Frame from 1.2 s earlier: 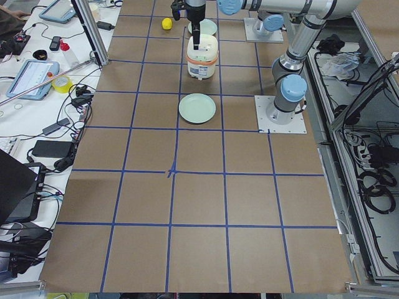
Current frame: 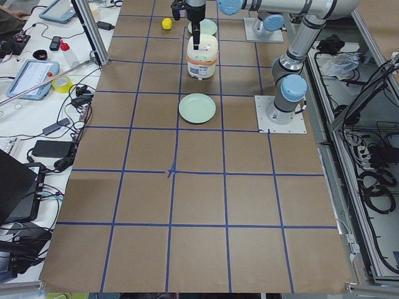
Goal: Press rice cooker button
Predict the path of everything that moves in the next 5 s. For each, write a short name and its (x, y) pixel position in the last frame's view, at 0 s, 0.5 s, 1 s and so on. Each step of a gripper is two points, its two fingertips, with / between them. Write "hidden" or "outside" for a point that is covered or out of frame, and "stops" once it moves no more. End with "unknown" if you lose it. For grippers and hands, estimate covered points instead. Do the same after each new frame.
white rice cooker lid: (203, 47) (203, 47) (203, 47) (203, 47) (203, 47) (203, 47) (203, 47) (203, 45) (203, 42) (203, 40) (202, 39)
right gripper: outside outside outside outside (203, 18)/(203, 17) (203, 26)/(203, 25) (203, 33)/(203, 32) (203, 31)/(203, 30) (203, 23)/(203, 22) (203, 16)/(203, 14) outside

